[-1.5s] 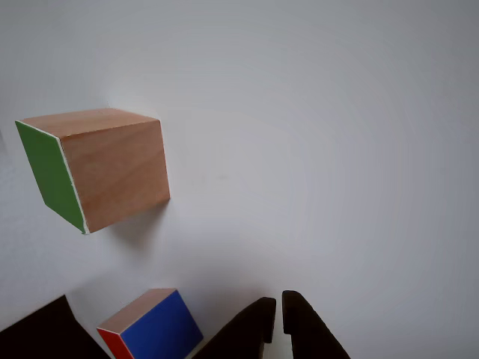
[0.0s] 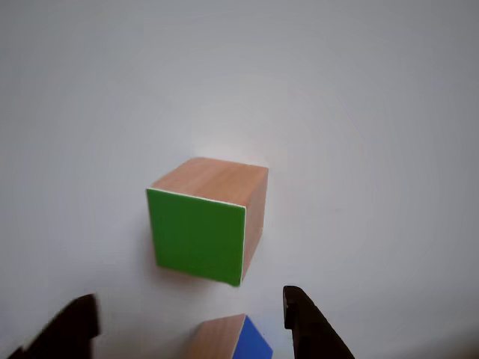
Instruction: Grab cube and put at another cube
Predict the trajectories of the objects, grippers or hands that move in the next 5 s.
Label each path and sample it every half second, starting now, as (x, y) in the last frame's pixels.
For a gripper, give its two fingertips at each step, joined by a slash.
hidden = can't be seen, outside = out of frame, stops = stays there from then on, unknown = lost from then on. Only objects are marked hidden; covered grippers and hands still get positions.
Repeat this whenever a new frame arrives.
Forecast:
wooden cube with green face: (208, 217) (177, 249) (178, 290) (186, 306) (196, 306) (204, 305) (204, 305) (204, 305) (204, 307) (199, 337) (204, 293)
black gripper: (91, 295)/(288, 287) (78, 299)/(288, 288) (81, 301)/(288, 288) (89, 301)/(288, 287) (103, 297)/(289, 287) (115, 293)/(289, 287) (115, 293)/(289, 287) (115, 293)/(289, 287) (115, 293)/(289, 287) (112, 292)/(289, 286) (89, 295)/(288, 286)

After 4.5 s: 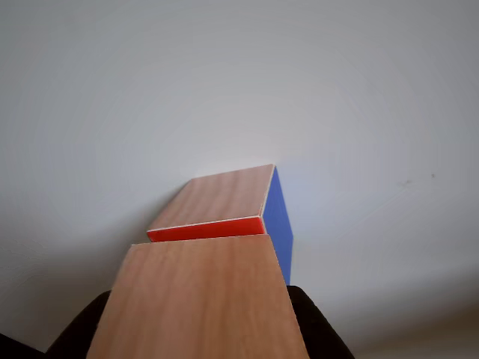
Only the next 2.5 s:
wooden cube with green face: (199, 337) (204, 293) (229, 289) (186, 310) (126, 337) (79, 358)
black gripper: (112, 292)/(289, 286) (89, 295)/(288, 286) (226, 295)/(287, 291) (259, 297)/(287, 292) (267, 298)/(287, 292) (272, 299)/(287, 292)

